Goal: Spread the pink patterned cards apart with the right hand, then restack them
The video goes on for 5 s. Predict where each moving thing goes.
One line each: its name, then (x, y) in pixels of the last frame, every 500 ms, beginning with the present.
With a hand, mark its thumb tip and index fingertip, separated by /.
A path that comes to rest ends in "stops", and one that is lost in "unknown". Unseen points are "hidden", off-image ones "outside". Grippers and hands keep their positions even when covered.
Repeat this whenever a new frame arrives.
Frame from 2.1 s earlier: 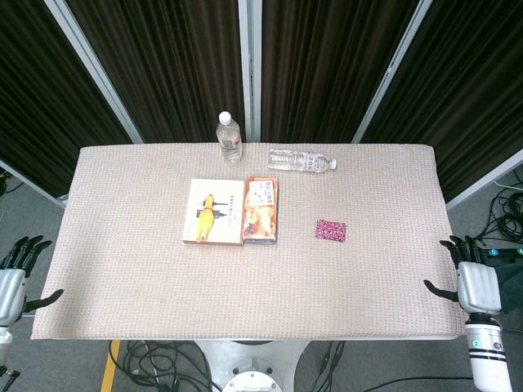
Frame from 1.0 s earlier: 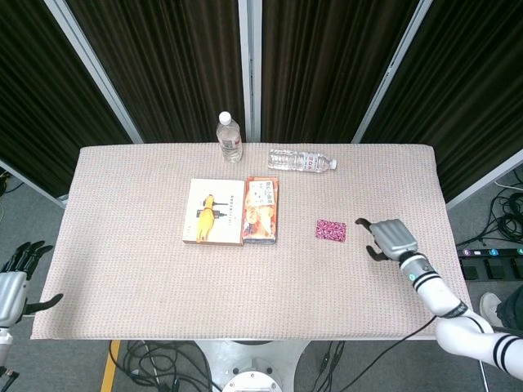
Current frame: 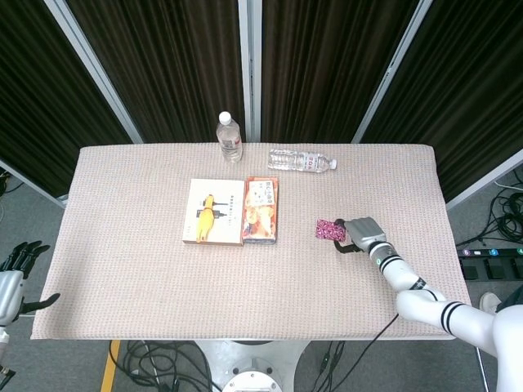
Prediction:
pink patterned card: (331, 230) (330, 232) (331, 236) (334, 244) (335, 249) (333, 250) (330, 252) stops
pink patterned card: hidden (331, 230) (331, 230) (331, 230) (331, 230) (331, 230) (331, 230) (331, 230) (332, 231) (333, 231) (355, 234)
right robot hand: (334, 241)/(335, 224) (332, 245)/(332, 226) (334, 250)/(333, 232) (338, 257)/(337, 239) (338, 262)/(336, 244) (333, 264)/(331, 246) (330, 264)/(329, 245) (331, 260)/(329, 240) (331, 253)/(330, 234) (333, 248)/(333, 230) (352, 251)/(354, 234)

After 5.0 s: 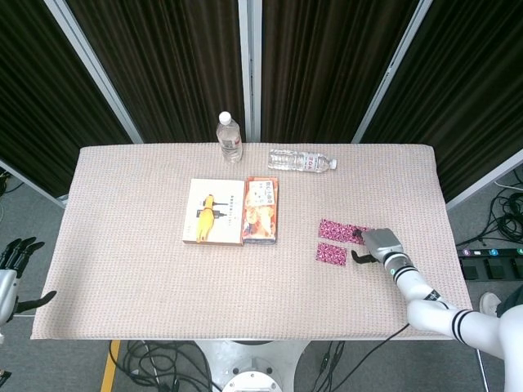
pink patterned card: (355, 234) (366, 238) stops
right robot hand: (352, 251)/(354, 234) (362, 253)/(364, 236) (350, 242)/(355, 221) (343, 237)/(345, 215) (335, 239)/(344, 218) (330, 241)/(339, 219) (328, 242)/(336, 220) (329, 242)/(336, 221) (330, 243)/(337, 221) (333, 242)/(336, 222) (332, 245)/(335, 226)

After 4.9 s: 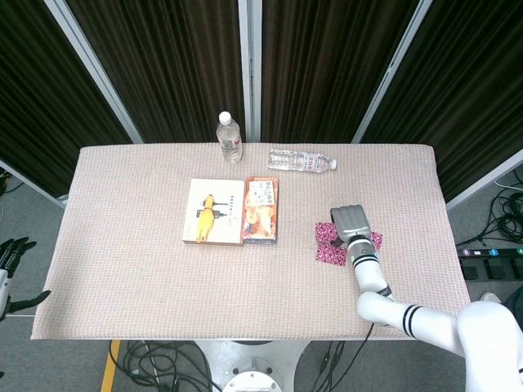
pink patterned card: (330, 233) (337, 246) (333, 253) stops
right robot hand: (331, 243)/(333, 223) (338, 256)/(342, 236) (336, 264)/(339, 243) (334, 265)/(338, 244) (331, 264)/(335, 243) (331, 265)/(334, 243) (327, 265)/(335, 243) (328, 265)/(335, 243) (332, 262)/(340, 239) (345, 256)/(354, 233) (361, 252)/(372, 230)

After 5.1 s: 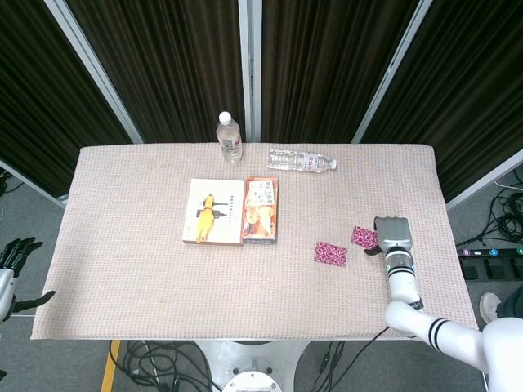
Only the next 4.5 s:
pink patterned card: (366, 238) (366, 238) (366, 239) (366, 239) (363, 239) (345, 243) (331, 253) stops
right robot hand: (364, 251)/(375, 229) (362, 250)/(373, 229) (360, 249)/(369, 229) (361, 250)/(368, 229) (359, 250)/(364, 229) (343, 254)/(347, 233) (329, 263)/(332, 243) (328, 264)/(332, 243) (327, 259)/(337, 236) (329, 251)/(342, 227)

